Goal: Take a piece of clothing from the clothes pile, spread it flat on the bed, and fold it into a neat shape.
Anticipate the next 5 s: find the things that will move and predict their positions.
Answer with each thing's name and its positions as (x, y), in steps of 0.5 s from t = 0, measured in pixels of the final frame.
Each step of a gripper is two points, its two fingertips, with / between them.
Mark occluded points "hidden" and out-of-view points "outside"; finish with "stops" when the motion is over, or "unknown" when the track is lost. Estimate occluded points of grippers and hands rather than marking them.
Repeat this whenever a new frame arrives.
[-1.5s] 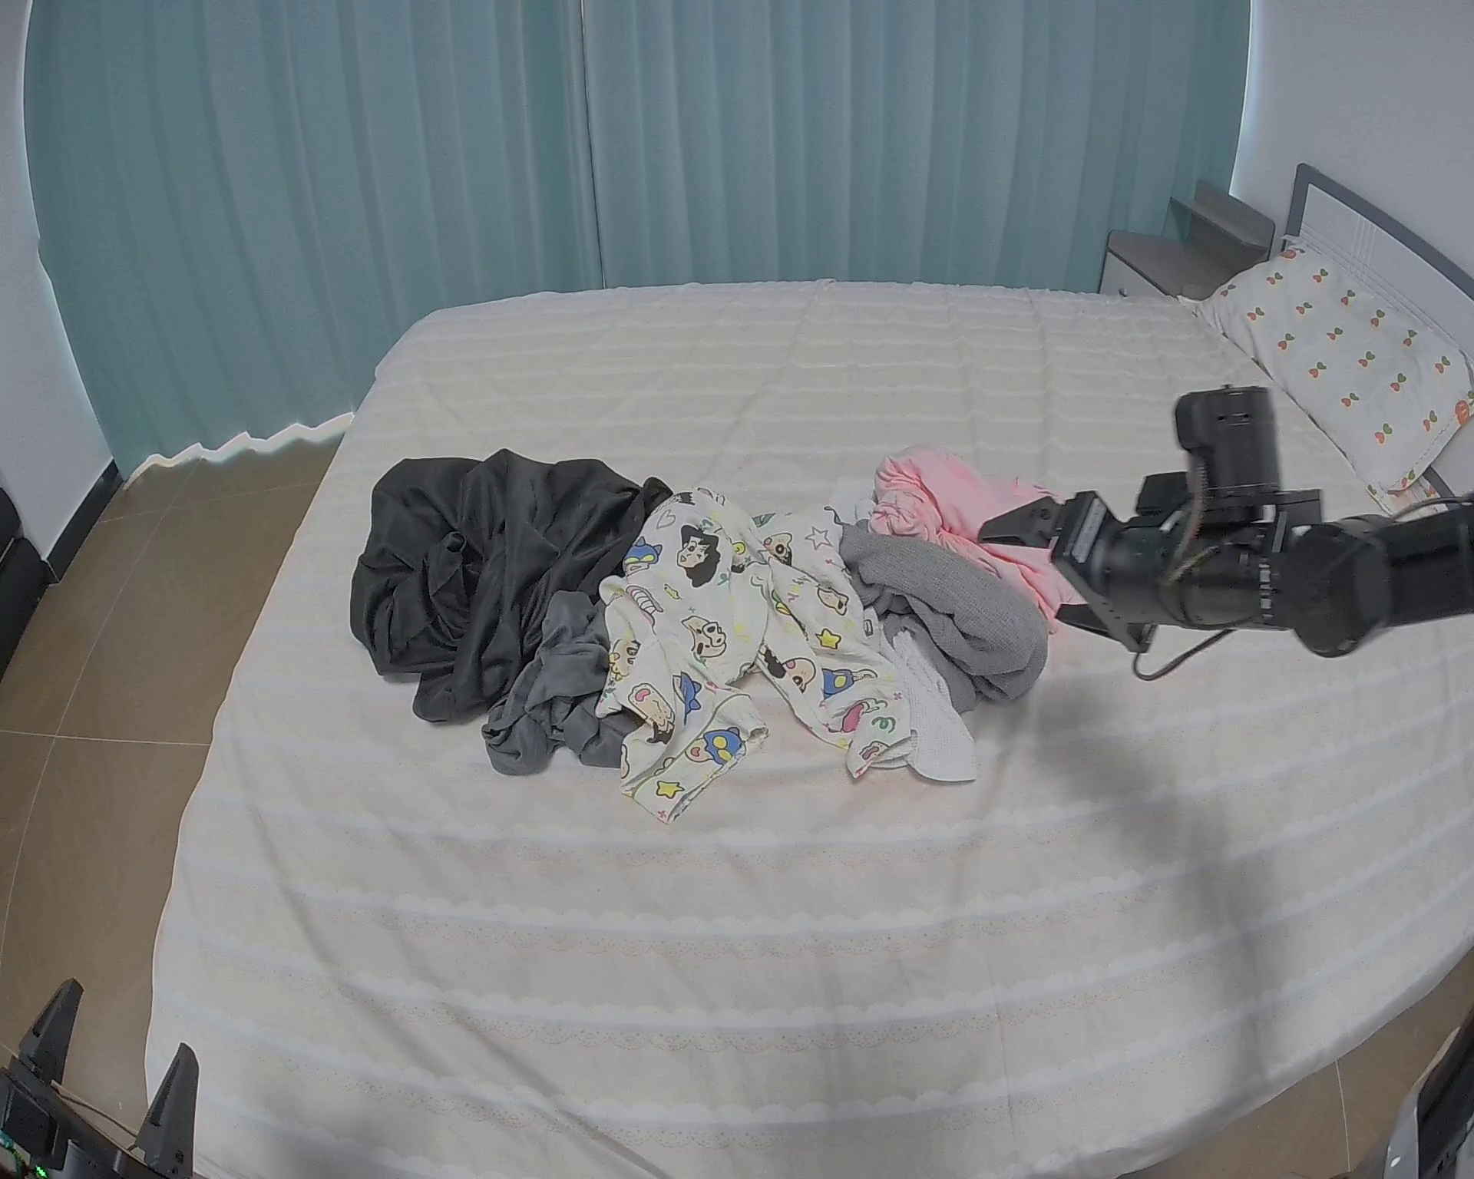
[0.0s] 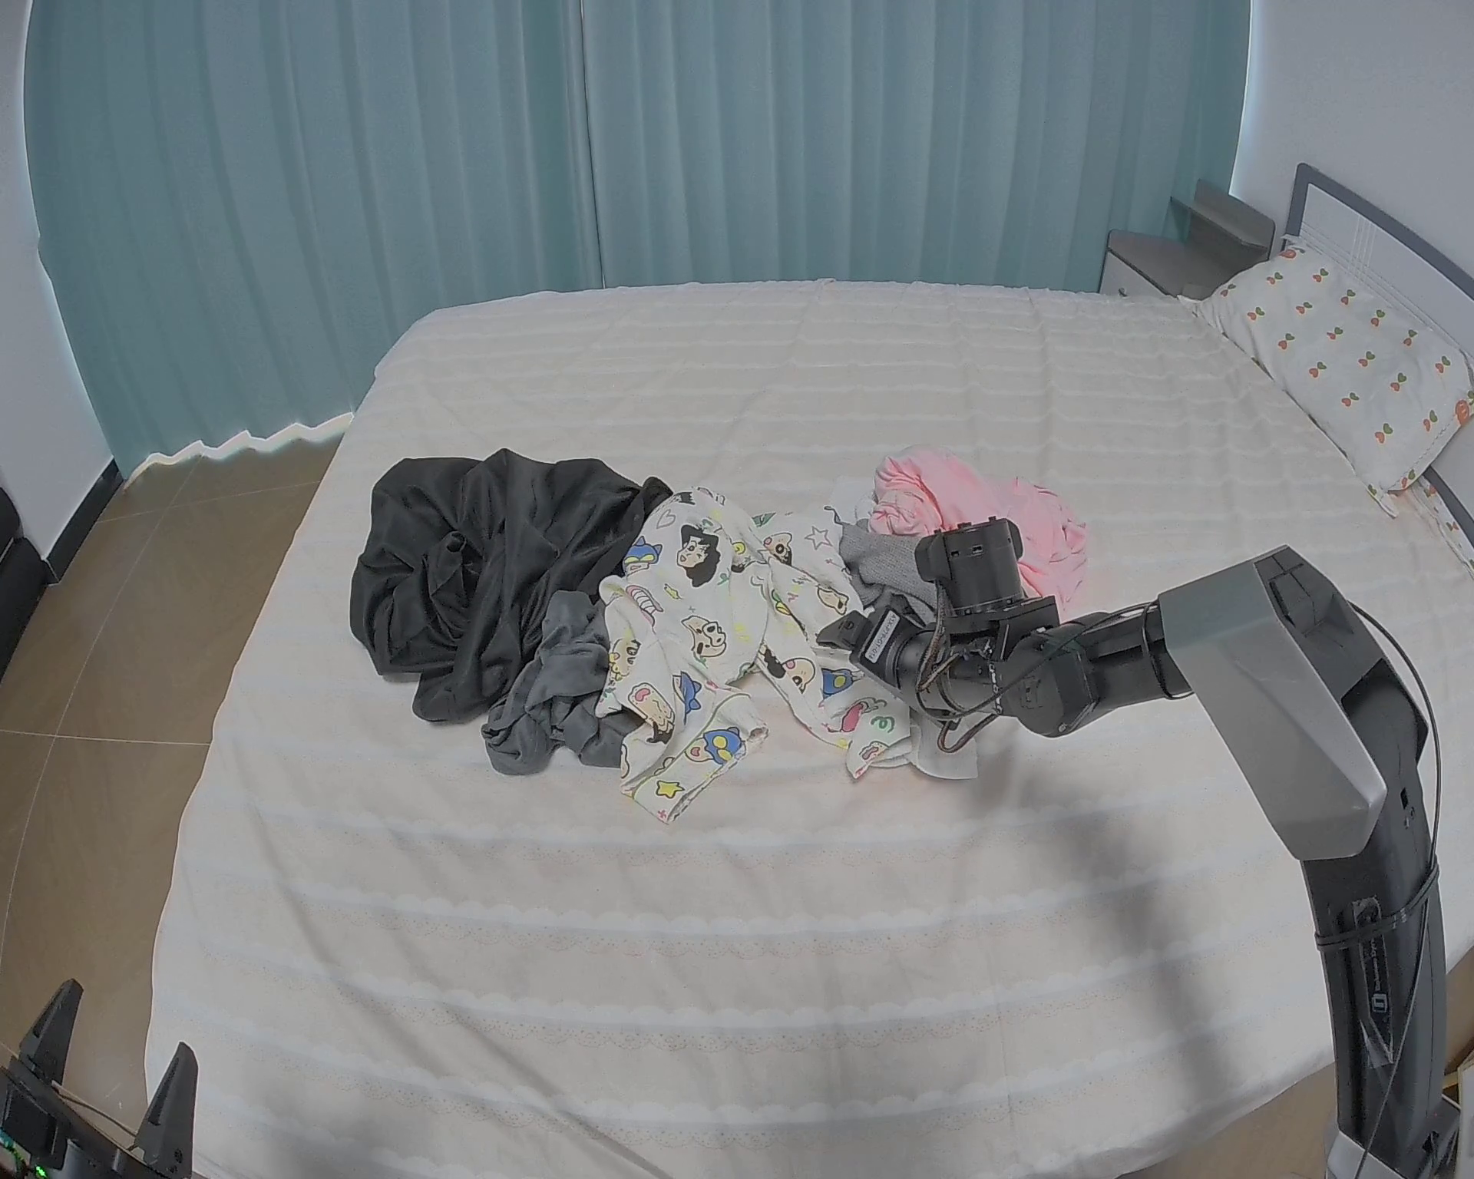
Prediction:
white cartoon-print pajama shirt: (742, 638) (740, 638) (743, 640) (790, 655) (847, 673) (900, 635) (899, 605) (885, 584) (889, 570) (901, 564) (913, 562)
robot's left gripper: (79, 985)/(183, 1045) (79, 985)/(183, 1045) (79, 985)/(183, 1045) (78, 984)/(183, 1045) (69, 977)/(169, 1035) (34, 800)/(106, 900) (372, 697)/(482, 765) (592, 828)/(734, 903) (604, 860)/(741, 937) (636, 805)/(770, 864) (667, 841)/(796, 896)
robot's right gripper: (824, 640)/(901, 696) (828, 685)/(854, 700) (854, 711)/(858, 713) (855, 727)/(859, 729) (937, 563)/(940, 567) (969, 250)/(970, 258) (879, 133)/(881, 143) (863, 126)/(865, 136) (871, 115)/(873, 125) (896, 95)/(897, 106) (905, 93)/(906, 103)

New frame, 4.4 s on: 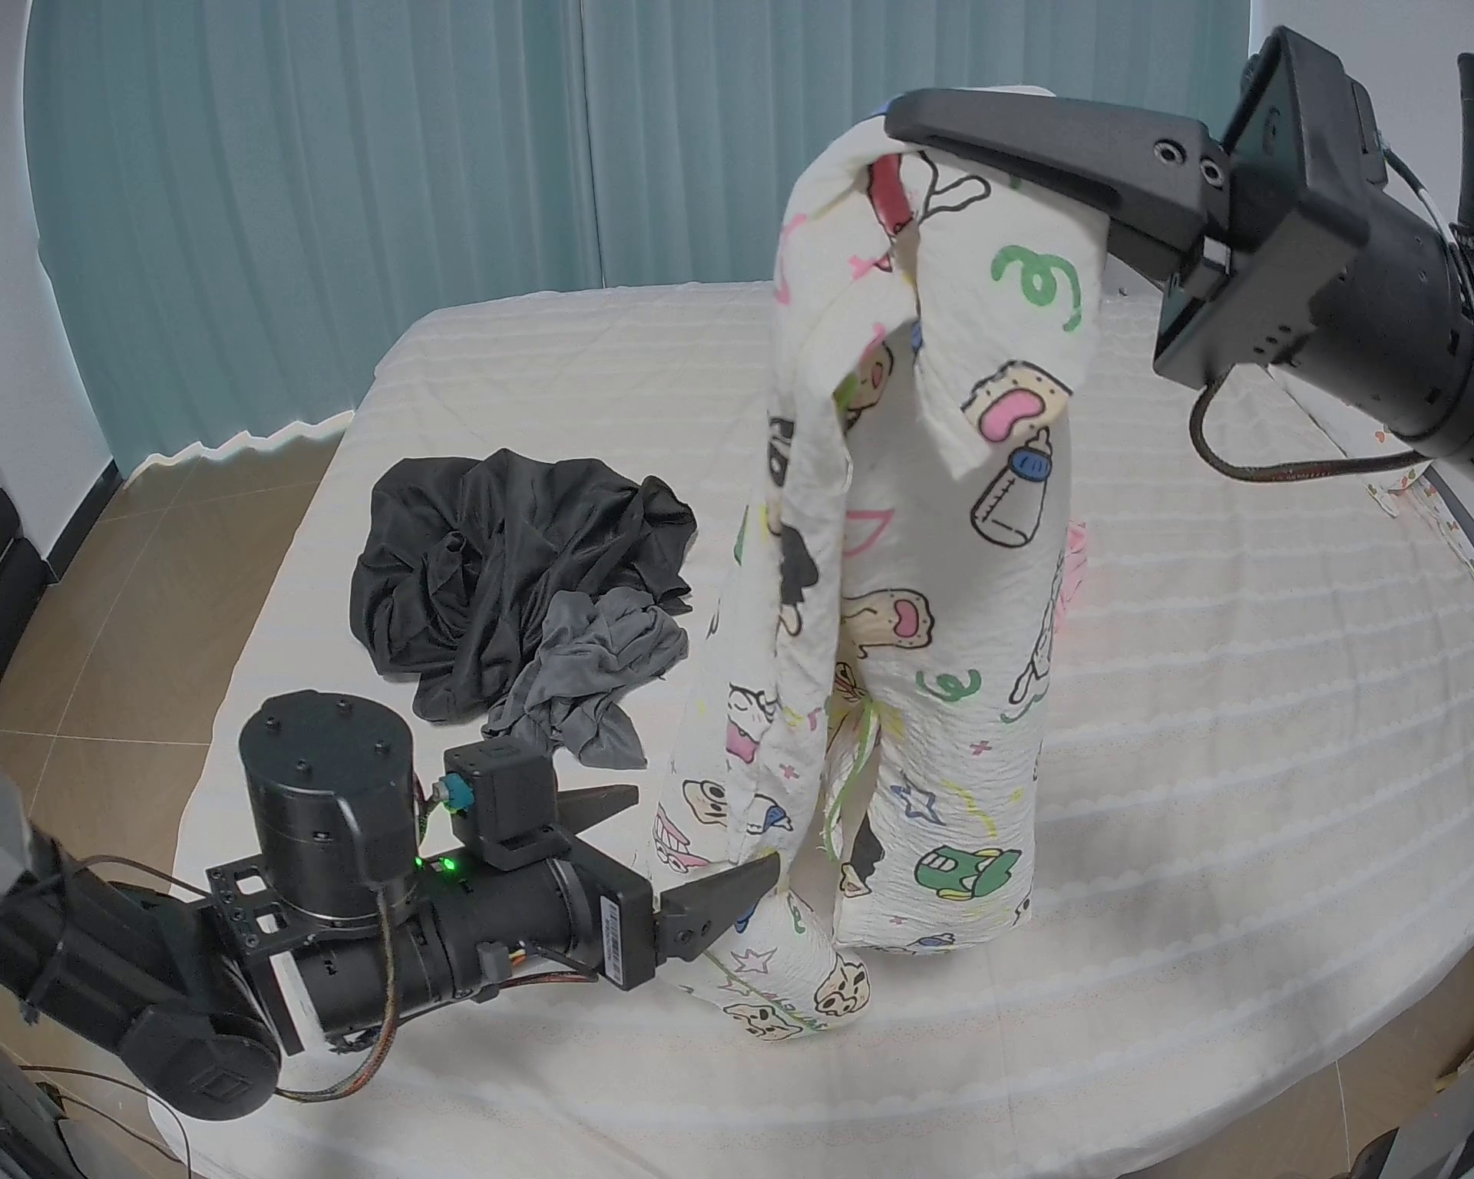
white cartoon-print pajama shirt: (898, 564) (912, 562) (919, 562) (935, 599) (871, 610) (783, 533) (755, 516) (755, 517) (759, 534) (764, 517) (776, 508)
robot's left gripper: (633, 797)/(769, 858) (658, 844)/(788, 901) (735, 869)/(807, 891) (690, 880)/(695, 882) (438, 589)/(442, 588) (276, 293)/(281, 291) (197, 204)/(201, 200) (165, 236)/(170, 233) (160, 264)/(164, 261) (146, 256)/(151, 253) (149, 243)/(153, 239)
robot's right gripper: (891, 97)/(893, 108) (904, 92)/(906, 103) (914, 101)/(916, 111) (1011, 180)/(1012, 188) (1166, 298)/(1167, 303) (1240, 332)/(1241, 336) (1312, 340)/(1311, 344) (1319, 357)/(1318, 360) (1353, 309)/(1351, 312) (1377, 294)/(1374, 297) (1401, 276)/(1398, 280)

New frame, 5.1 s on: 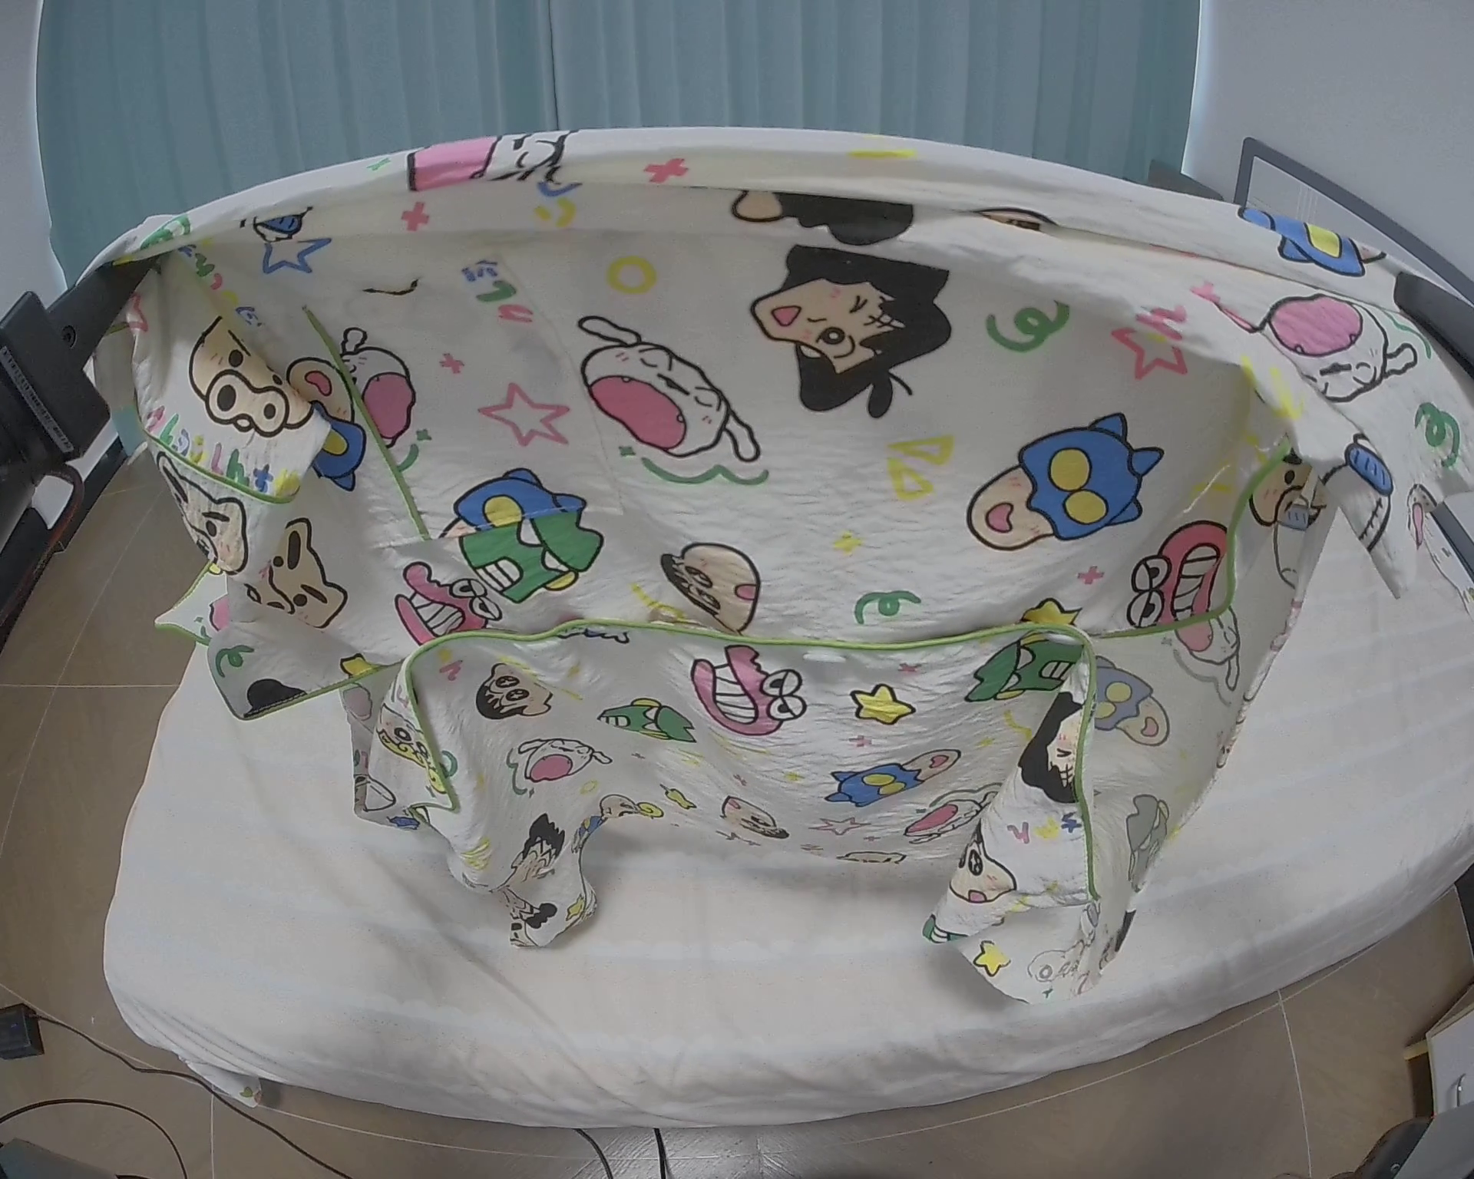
white cartoon-print pajama shirt: (778, 507) (775, 508) (764, 504) (755, 503) (754, 506) (753, 498) (747, 491) (509, 704) (334, 766) (408, 668) (551, 585)
robot's left gripper: (149, 241)/(153, 237) (155, 248)/(160, 245) (165, 249)/(170, 246) (175, 253)/(179, 251) (177, 258)/(181, 255) (152, 259)/(156, 257) (76, 234)/(80, 231) (49, 309)/(54, 308) (110, 406)/(114, 406) (254, 181)/(259, 177) (412, 96)/(418, 91)
robot's right gripper: (1402, 274)/(1399, 277) (1360, 274)/(1358, 277) (1325, 277)/(1324, 280) (1300, 267)/(1299, 271) (1291, 282)/(1290, 285) (1338, 312)/(1336, 314) (1416, 316)/(1412, 318) (1411, 368)/(1410, 370) (1394, 522)/(1392, 523) (1291, 721)/(1289, 721) (982, 849)/(994, 829)

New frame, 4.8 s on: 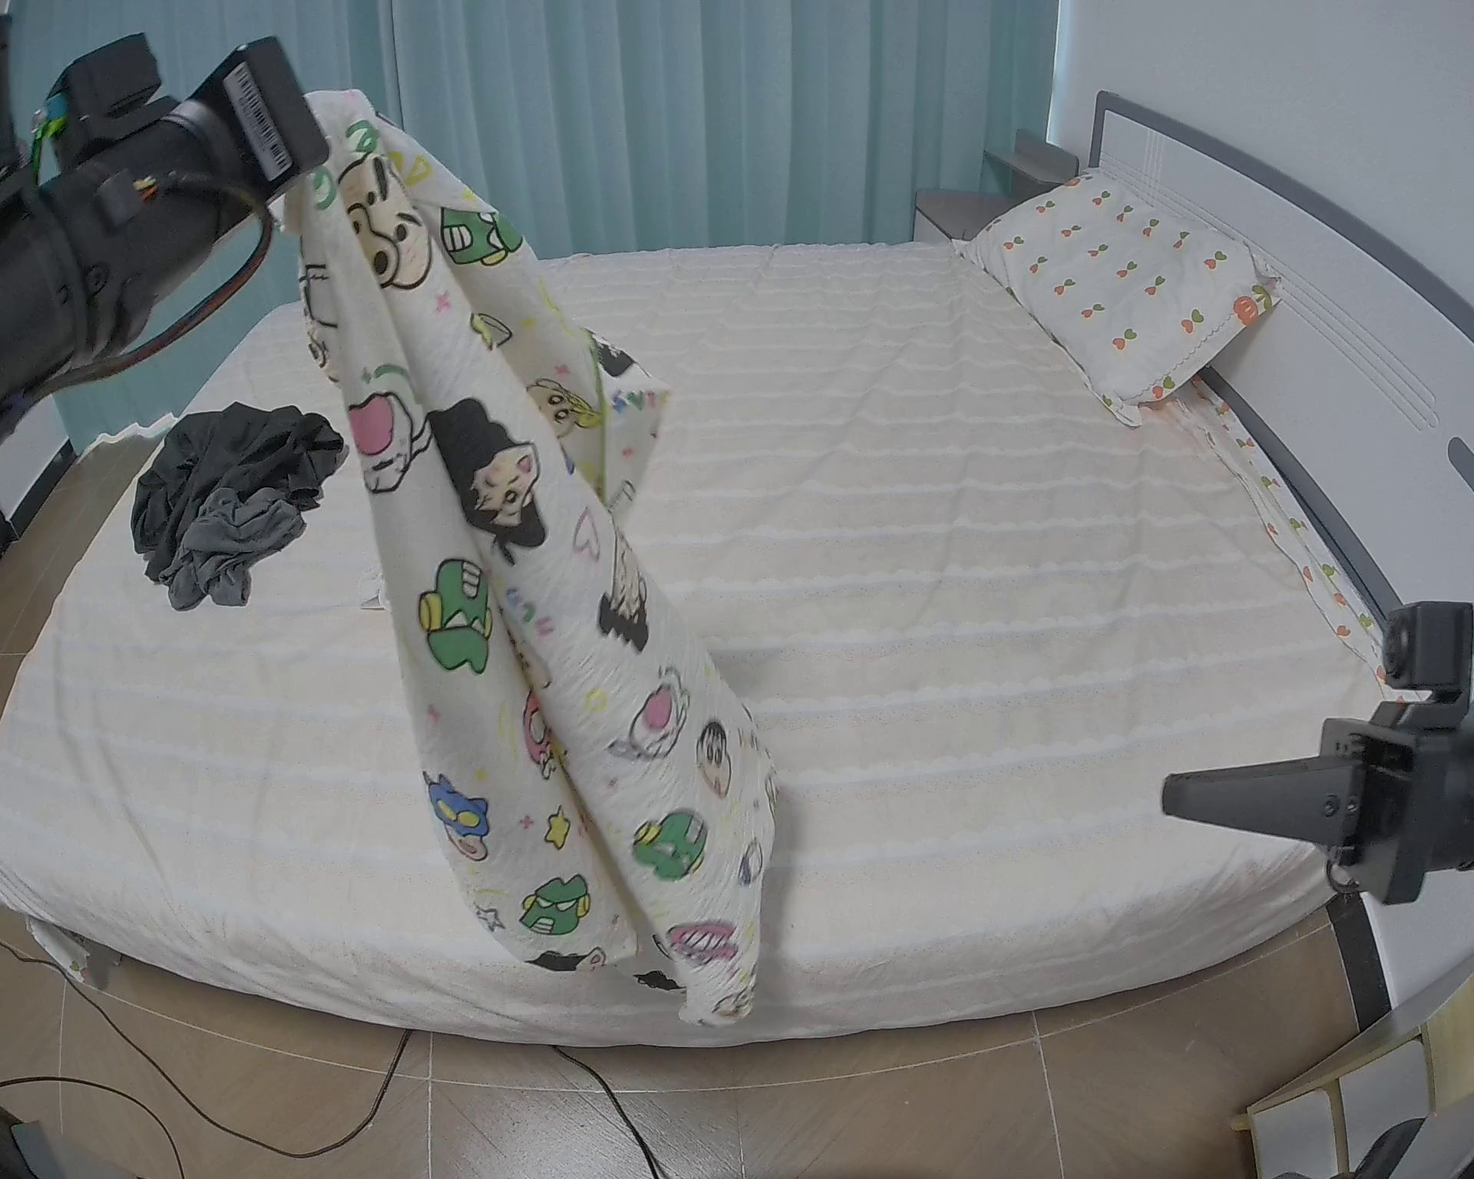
white cartoon-print pajama shirt: (553, 599) (548, 564) (560, 548) (567, 532) (570, 530) (564, 557) (599, 629) (638, 593) (735, 589) (721, 629) (706, 670)
robot's left gripper: (358, 108)/(364, 103) (458, 67)/(464, 61) (460, 32)/(466, 26) (467, 41)/(472, 35) (463, 82)/(468, 76) (443, 94)/(449, 88) (395, 147)/(401, 141) (283, 186)/(288, 181) (181, 252)/(185, 246) (86, 302)/(88, 297) (100, 442)/(102, 438)
robot's right gripper: (1138, 802)/(1137, 801) (713, 943)/(818, 871) (544, 952)/(673, 942) (482, 838)/(606, 870) (523, 746)/(650, 774) (671, 727)/(682, 730) (792, 652)/(798, 653) (1051, 618)/(1053, 619) (1284, 493)/(1281, 495) (1294, 471)/(1291, 473) (1261, 489)/(1259, 491)

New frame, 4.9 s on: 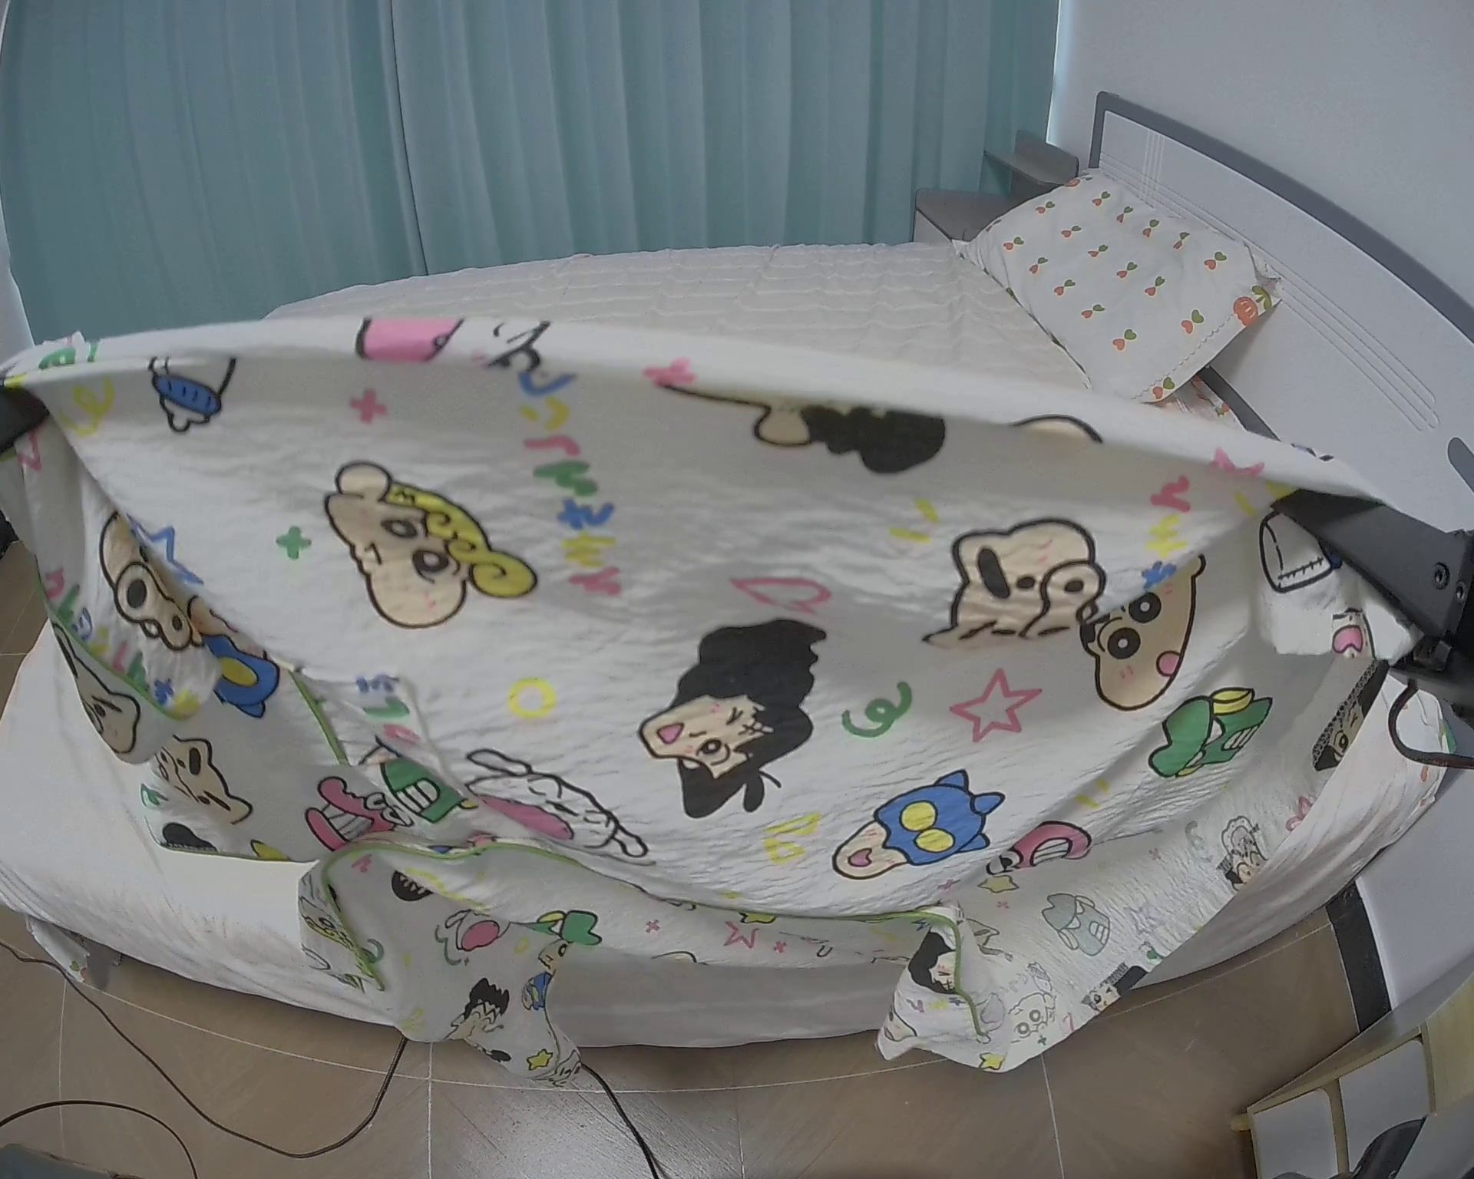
white cartoon-print pajama shirt: (703, 656) (719, 724) (739, 753) (753, 786) (751, 825) (748, 846) (742, 860) stops
robot's left gripper: (82, 397)/(84, 392) (207, 514)/(211, 511) (346, 456)/(351, 453) (436, 464)/(442, 461) (491, 539)/(495, 537) (506, 592)/(510, 589) (455, 631)/(538, 579) (411, 614)/(495, 573) (372, 577)/(446, 509) (350, 692)/(419, 603) (329, 815)/(379, 712)
robot's right gripper: (1274, 479)/(1272, 481) (1160, 556)/(1161, 558) (1093, 528)/(1095, 530) (1035, 523)/(1037, 525) (983, 535)/(985, 536) (953, 554)/(955, 556) (935, 567)/(986, 604) (1002, 595)/(1046, 643) (1046, 692)/(1086, 734) (1023, 731)/(1064, 769) (986, 739)/(1031, 779)

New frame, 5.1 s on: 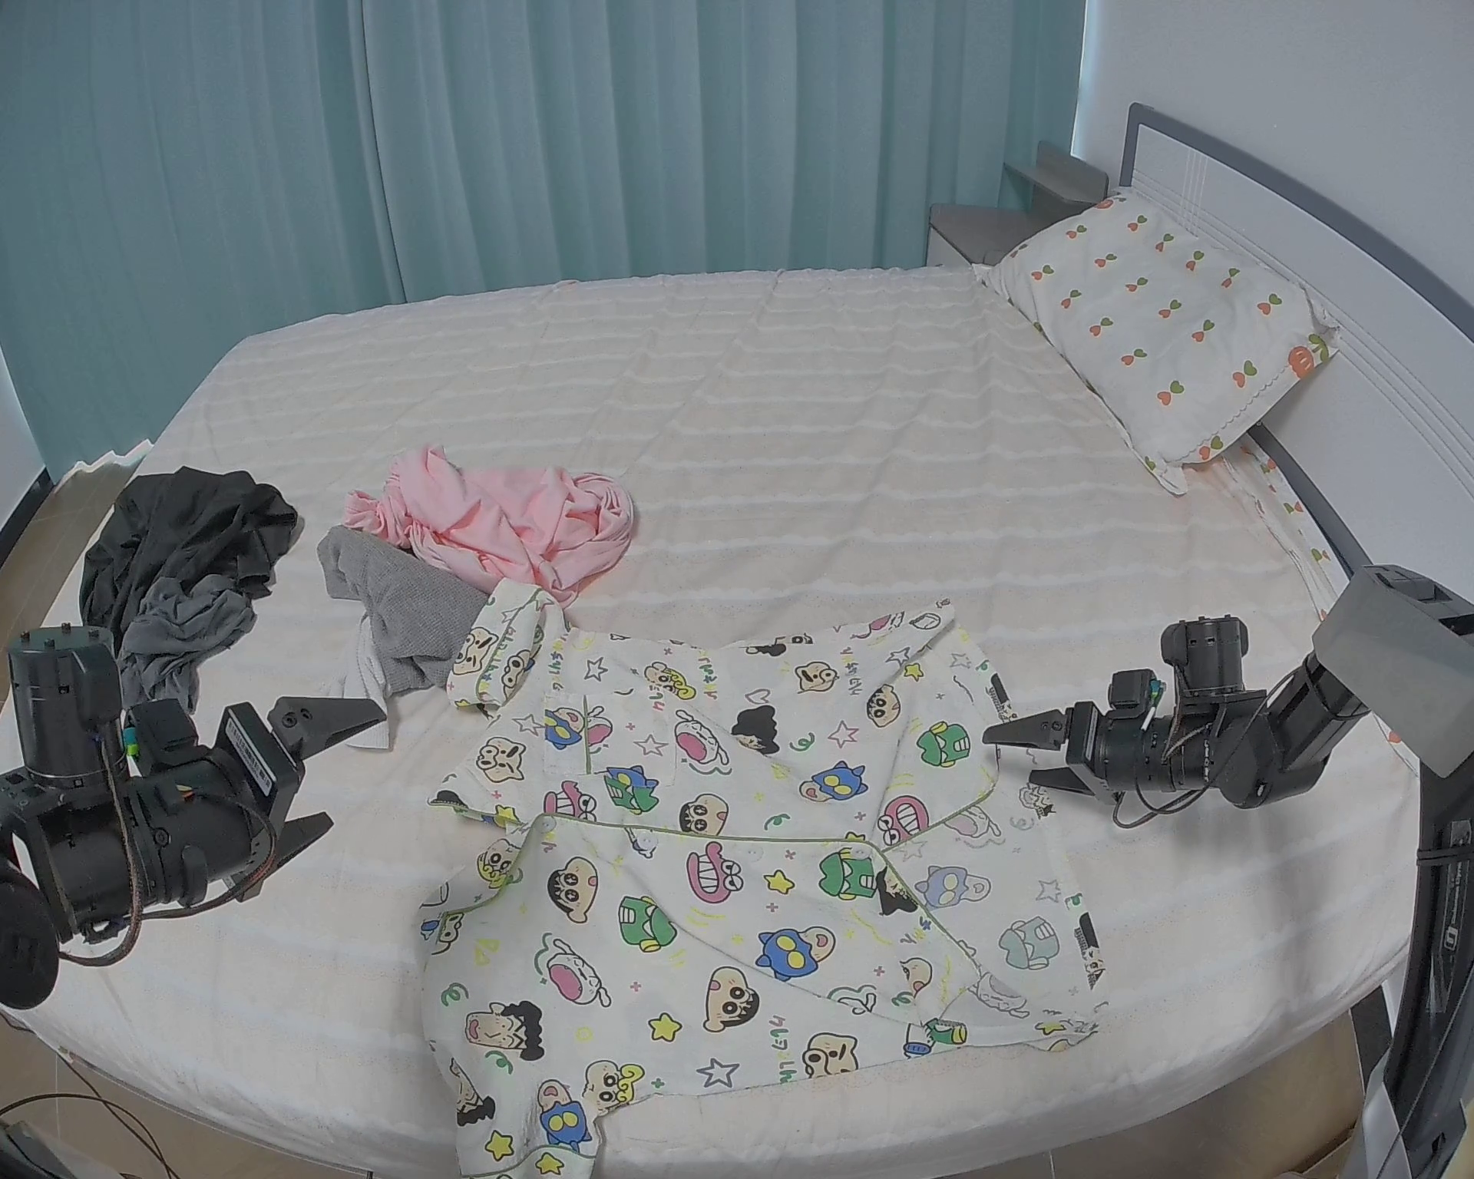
white cartoon-print pajama shirt: (735, 866) (735, 866) (735, 866) (736, 866) (737, 866) (737, 866) (737, 866) (746, 863) (772, 858) (800, 852) (832, 846)
robot's left gripper: (326, 819)/(375, 716) (322, 816)/(370, 712) (323, 820)/(370, 717) (327, 821)/(375, 718) (328, 821)/(376, 718) (328, 821)/(376, 718) (327, 819)/(375, 717) (324, 815)/(372, 713) (325, 821)/(374, 720) (337, 834)/(389, 737) (401, 853)/(470, 765)
robot's right gripper: (992, 735)/(1036, 775) (1009, 746)/(1054, 785) (988, 773)/(1005, 785) (1047, 768)/(1049, 770) (1089, 763)/(1091, 764) (1007, 783)/(1056, 816) (982, 818)/(1004, 829) (1056, 794)/(1058, 795) (1085, 781)/(1088, 783) (1130, 764)/(1132, 765) (1172, 742)/(1174, 744)

